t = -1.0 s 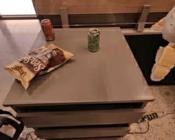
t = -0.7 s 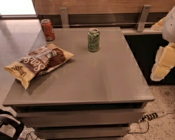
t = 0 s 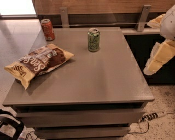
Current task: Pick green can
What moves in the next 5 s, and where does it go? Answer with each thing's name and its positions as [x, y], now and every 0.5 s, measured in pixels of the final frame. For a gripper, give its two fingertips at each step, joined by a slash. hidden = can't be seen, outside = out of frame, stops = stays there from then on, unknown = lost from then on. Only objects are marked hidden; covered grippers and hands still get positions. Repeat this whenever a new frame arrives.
robot gripper: [147, 72]/[148, 25] [136, 68]/[143, 26] [128, 63]/[138, 29] [122, 57]/[135, 30] [117, 52]/[132, 29] [114, 51]/[129, 28] [110, 49]/[124, 27] [106, 47]/[119, 28] [101, 46]/[113, 28] [96, 45]/[107, 27] [91, 43]/[101, 27]

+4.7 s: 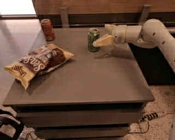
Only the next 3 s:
green soda can: [94, 40] [94, 40] [93, 40] [92, 39] [92, 39] [92, 39] [92, 36]
robot gripper: [94, 44]/[106, 26] [90, 42]/[99, 28] [88, 41]/[95, 30] [86, 40]/[93, 32] [86, 40]/[92, 32] [86, 40]/[92, 31] [85, 38]/[92, 29]

